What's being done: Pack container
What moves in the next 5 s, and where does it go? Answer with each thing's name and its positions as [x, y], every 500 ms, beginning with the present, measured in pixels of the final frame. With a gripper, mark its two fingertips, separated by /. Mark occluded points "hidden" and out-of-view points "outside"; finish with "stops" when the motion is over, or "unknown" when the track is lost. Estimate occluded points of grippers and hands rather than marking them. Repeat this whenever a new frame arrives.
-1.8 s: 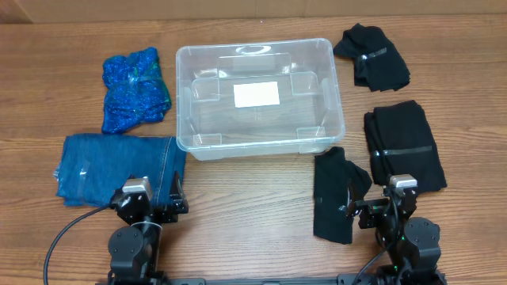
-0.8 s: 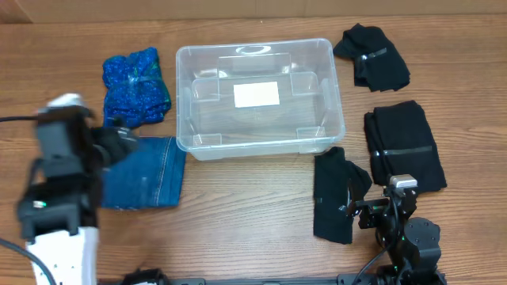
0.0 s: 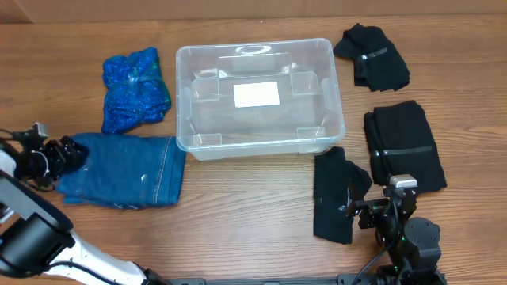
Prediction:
folded blue jeans: [120, 171] [100, 117] [134, 97] [204, 100] [269, 104] stops
sparkly blue garment: [135, 89] [137, 89] [138, 89] [138, 89] [138, 89] [165, 66] [192, 44] [229, 80] [241, 98] [238, 100] [233, 101]
clear plastic bin: [260, 98] [264, 98] [267, 97] [269, 97] stops
robot's left gripper: [66, 167]/[87, 148] [71, 123]/[74, 118] [174, 19]/[178, 13] [236, 68]/[251, 51] [95, 87]/[119, 59] [130, 95]/[135, 91] [169, 31]/[171, 30] [231, 82]/[233, 81] [249, 78]/[252, 77] [199, 93]/[220, 88] [220, 96]/[234, 95]

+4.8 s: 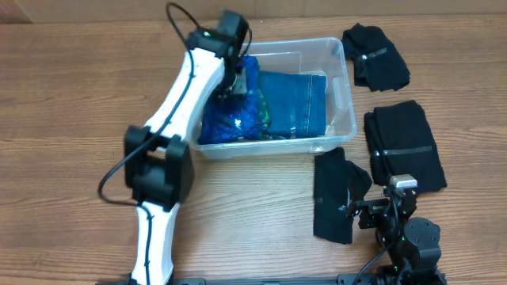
large folded black garment: [405, 148] [405, 148] [405, 148] [404, 148] [398, 149] [387, 140] [364, 97] [299, 90] [298, 99] stops
long folded black garment: [339, 195] [339, 195] [339, 195] [339, 195] [338, 195] [332, 196] [330, 196] [330, 196] [330, 196] [330, 196] [308, 157]
robot's left gripper: [222, 91]/[234, 90] [147, 52]/[198, 42] [117, 60]/[169, 46] stops
robot's right gripper: [350, 182]/[390, 177] [340, 186]/[378, 176] [360, 134]/[403, 137] [442, 124]/[467, 146] [394, 135]/[418, 145] [391, 148]/[394, 152] [390, 63]/[393, 63] [298, 84]/[312, 93] [370, 132]/[399, 151] [339, 184]/[359, 195] [360, 133]/[360, 133]

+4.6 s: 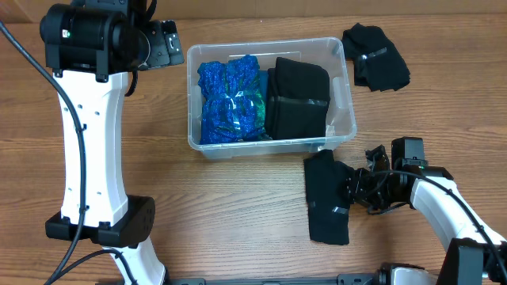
long folded black garment: [330, 197] [301, 143] [274, 93] stops
small folded black garment: [375, 59] [375, 59] [375, 59] [375, 59] [375, 59] [374, 58] [370, 65] [368, 77] [368, 81] [372, 72] [341, 62]
robot's right gripper: [340, 191]/[349, 195] [362, 100]/[362, 100] [269, 74]/[283, 80] [388, 36]/[406, 50] [409, 48]/[425, 62] [394, 57]/[410, 70] [385, 80]/[391, 85] [370, 100]/[382, 110] [379, 75]/[404, 89] [371, 91]/[374, 93] [346, 48]/[350, 48]

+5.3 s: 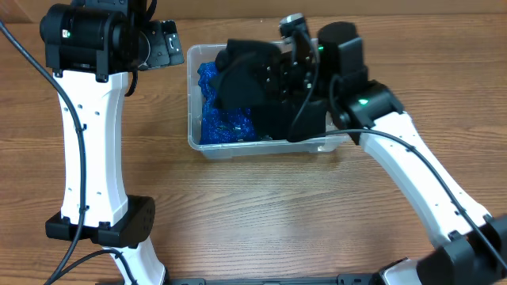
small folded black garment: [246, 74] [253, 102] [251, 106] stops
robot's left gripper: [117, 59]/[169, 47] [117, 59]/[169, 47] [117, 59]/[169, 47] [117, 59]/[169, 47] [117, 59]/[169, 47] [117, 59]/[169, 47] [117, 59]/[169, 47] [117, 59]/[169, 47] [117, 59]/[169, 47] [99, 56]/[155, 48] [133, 98]/[184, 107]
robot's right gripper: [250, 66]/[254, 64] [271, 113]/[293, 106] [258, 93]/[261, 92] [249, 98]/[287, 93] [328, 96]/[380, 84] [410, 124]/[468, 131] [394, 165]/[440, 175] [378, 179]/[419, 188] [373, 182]/[413, 190] stops

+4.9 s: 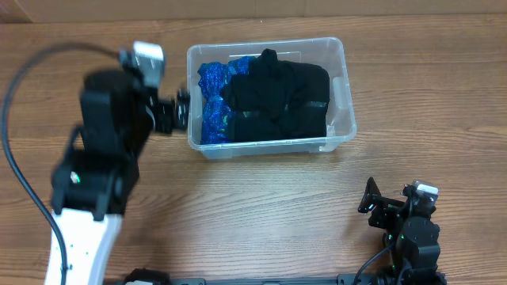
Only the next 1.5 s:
robot's left gripper: [130, 76]/[182, 85] [147, 170]/[189, 177] stops

